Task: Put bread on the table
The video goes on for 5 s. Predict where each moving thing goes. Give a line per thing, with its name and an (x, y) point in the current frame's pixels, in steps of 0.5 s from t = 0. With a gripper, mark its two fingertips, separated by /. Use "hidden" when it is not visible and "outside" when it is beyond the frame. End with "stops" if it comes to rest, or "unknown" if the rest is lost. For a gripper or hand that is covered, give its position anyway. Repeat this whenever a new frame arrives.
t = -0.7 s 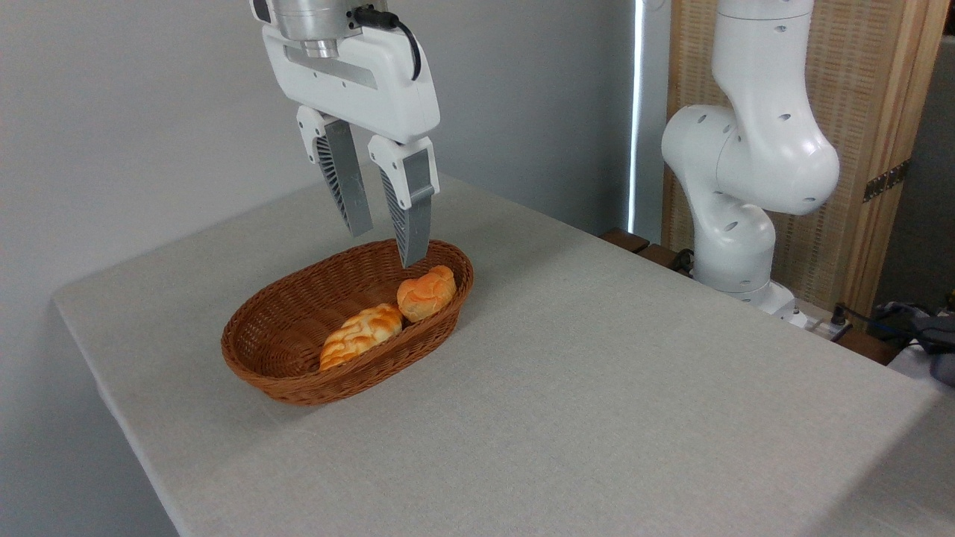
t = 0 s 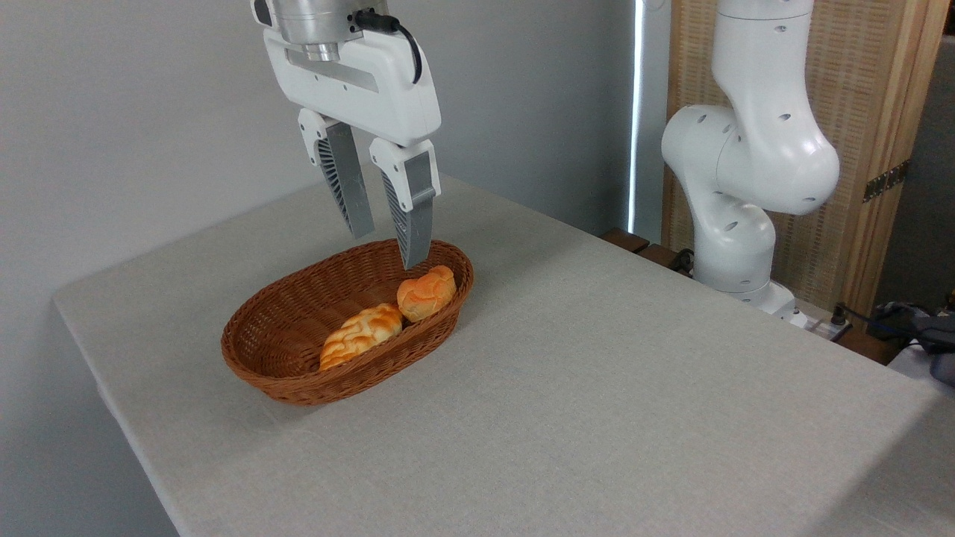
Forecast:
white gripper with grey fingers: (361, 236)/(412, 267) (359, 238)/(407, 271) (387, 237)/(428, 270) (407, 243)/(440, 275) (409, 254)/(434, 285) (414, 271)/(432, 301) (417, 283)/(433, 311) (419, 288)/(433, 312) (420, 291)/(432, 310) (420, 292)/(431, 306) (415, 286)/(424, 299)

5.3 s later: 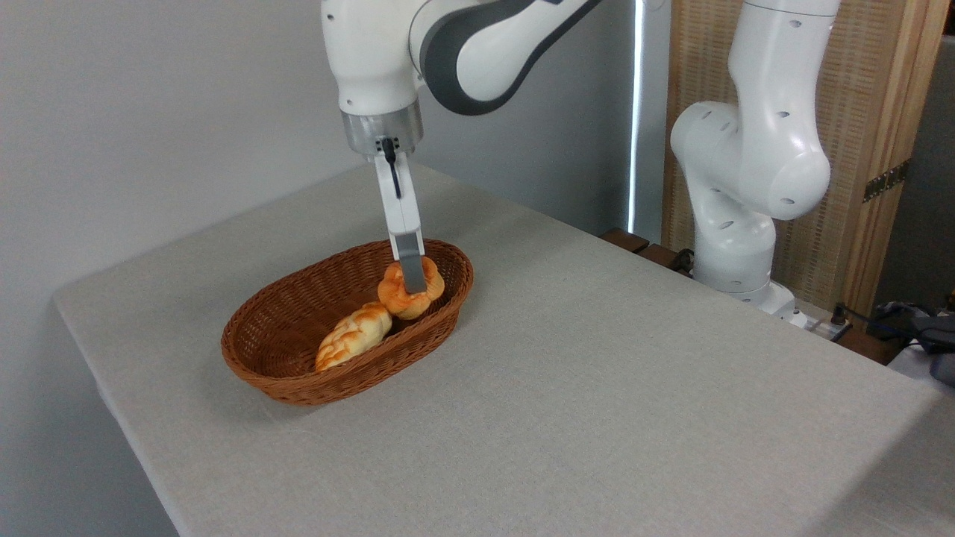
round orange bread roll: (410, 288) (397, 268) (392, 285) (382, 380) (354, 440) (335, 455) stops
white gripper with grey fingers: (407, 277)/(416, 291) (395, 258)/(404, 272) (389, 273)/(404, 286) (380, 365)/(398, 382) (352, 419)/(369, 442) (324, 412)/(350, 452) (297, 374)/(339, 422) (343, 328)/(389, 368) (389, 282)/(440, 314) (385, 255)/(438, 284) (372, 254)/(425, 284)

